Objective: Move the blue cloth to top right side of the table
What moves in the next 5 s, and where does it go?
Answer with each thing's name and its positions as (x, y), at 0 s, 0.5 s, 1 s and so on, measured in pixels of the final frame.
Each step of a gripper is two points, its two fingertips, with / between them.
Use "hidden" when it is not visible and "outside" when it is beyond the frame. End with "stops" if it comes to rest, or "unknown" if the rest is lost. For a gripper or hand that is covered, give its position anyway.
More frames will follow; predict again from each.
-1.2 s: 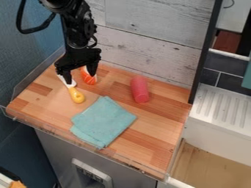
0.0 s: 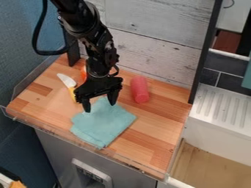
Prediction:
blue cloth: (102, 122) (107, 123) (112, 124) (121, 126) (134, 134) (140, 136) (150, 125) (157, 113) (158, 106) (155, 107) (155, 108)
red plastic cup: (140, 89) (140, 89) (140, 89) (140, 90) (144, 91) (149, 91) (143, 89) (134, 87) (127, 84) (130, 82) (139, 84)
black robot gripper: (88, 112)/(113, 105) (92, 116)/(117, 110) (97, 121)/(121, 115) (105, 125)/(129, 121) (118, 131)/(142, 130) (124, 132)/(149, 132) (134, 122)/(159, 121) (141, 112)/(165, 110) (142, 105)/(165, 102) (138, 104)/(161, 100) (135, 94)/(160, 88)

